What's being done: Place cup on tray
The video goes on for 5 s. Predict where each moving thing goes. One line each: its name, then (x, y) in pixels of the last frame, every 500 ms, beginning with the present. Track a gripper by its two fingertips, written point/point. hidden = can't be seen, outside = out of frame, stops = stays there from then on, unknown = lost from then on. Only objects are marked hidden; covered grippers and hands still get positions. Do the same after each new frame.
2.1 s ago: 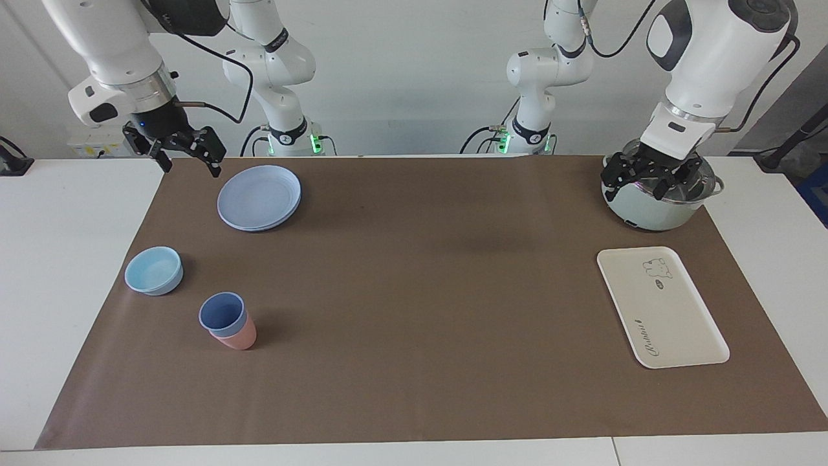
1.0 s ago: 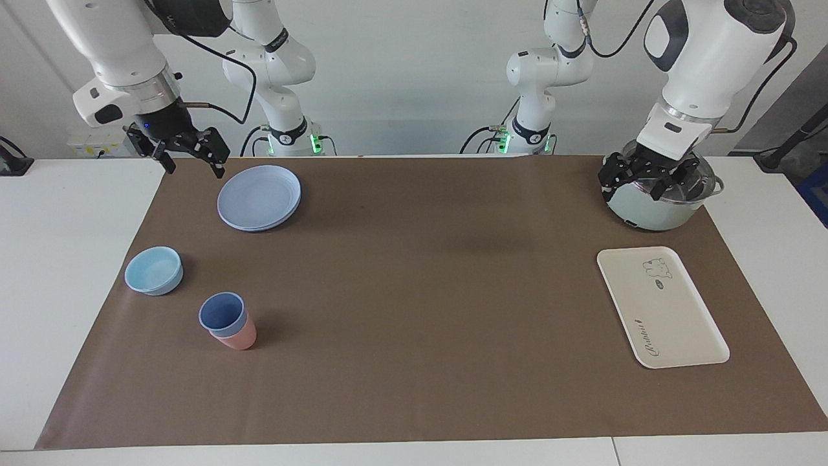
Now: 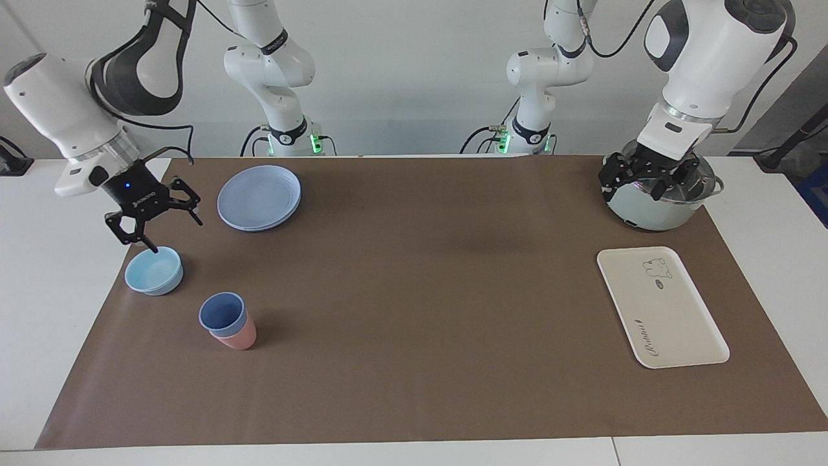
robot's right gripper: (158, 252)/(199, 227) (178, 299)/(213, 269) (200, 319)/(231, 289) (206, 325)/(237, 295) (208, 329)/(239, 298) (218, 332)/(249, 301) (213, 335)/(245, 304) (214, 341)/(246, 310) (222, 344)/(255, 313) (222, 346)/(251, 318) (217, 349)/(248, 322)

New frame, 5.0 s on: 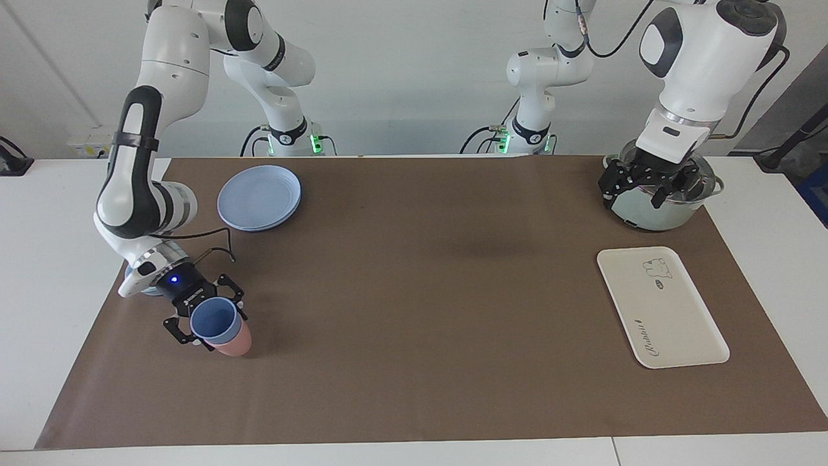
blue cup: (219, 325) (233, 295) (290, 267) (349, 247) (357, 243) (355, 242) (359, 242) (406, 251) (534, 273) (679, 293) (703, 297)
pink cup: (226, 333) (238, 304) (288, 272) (341, 253) (342, 250) (339, 249) (339, 247) (343, 247) (322, 252) (283, 260) (231, 272)
robot's left gripper: (611, 205)/(655, 204) (588, 203)/(628, 207) (498, 216)/(531, 229) (407, 242)/(439, 251) (367, 244)/(396, 253) (364, 246)/(379, 250) (376, 248)/(378, 249) (414, 248)/(416, 248) (552, 280)/(554, 280) (712, 287)/(713, 287) (727, 292)/(729, 291)
robot's right gripper: (216, 350)/(248, 322) (228, 323)/(261, 294) (277, 293)/(308, 265) (333, 272)/(361, 246) (337, 268)/(363, 244) (335, 268)/(362, 244) (336, 267)/(362, 243) (341, 267)/(367, 242) (328, 269)/(356, 245) (270, 282)/(305, 255) (223, 292)/(256, 262)

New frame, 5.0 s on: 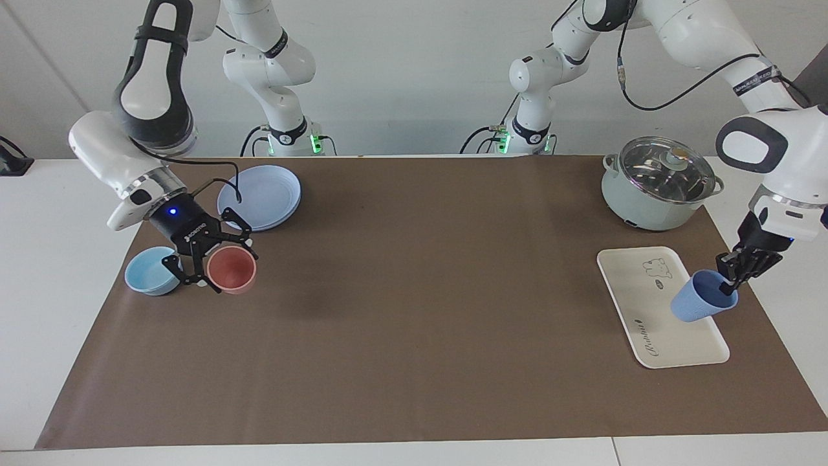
pink cup: (232, 271) (229, 285) (236, 295) (236, 301) (228, 306) (231, 314) stops
robot's left gripper: (729, 291)/(731, 291) (714, 299)/(716, 299) (715, 301)/(734, 296) (678, 283)/(713, 281) (629, 238)/(672, 235) (615, 199)/(660, 197) (599, 197)/(644, 195) (600, 196)/(644, 194) (608, 197)/(651, 195) stops
robot's right gripper: (225, 292)/(258, 262) (223, 306)/(253, 276) (230, 319)/(256, 289) (228, 318)/(254, 290) (220, 324)/(248, 296) (224, 333)/(252, 306) (224, 334)/(253, 307) (220, 333)/(251, 302) (207, 325)/(241, 293) (184, 284)/(219, 249) (166, 249)/(210, 226)

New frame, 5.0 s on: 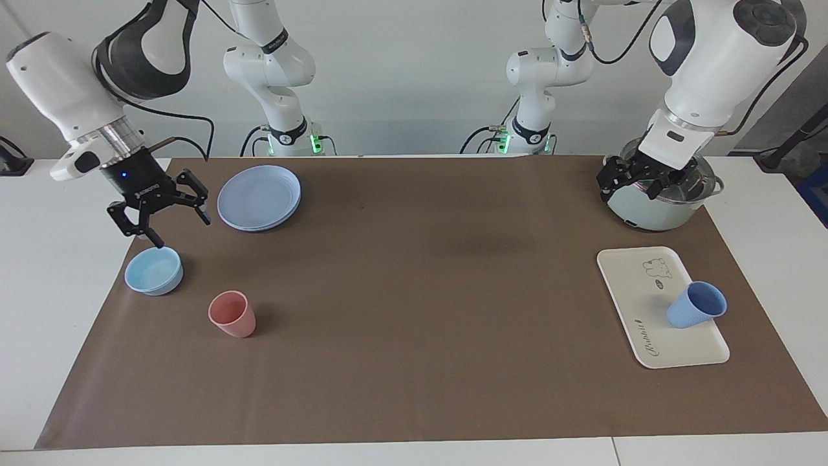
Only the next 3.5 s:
robot's right gripper: (165, 246)/(209, 225) (157, 192)/(200, 188) (156, 149)/(202, 149) (163, 155)/(211, 156) (156, 157)/(203, 159) (153, 166)/(201, 168) stops

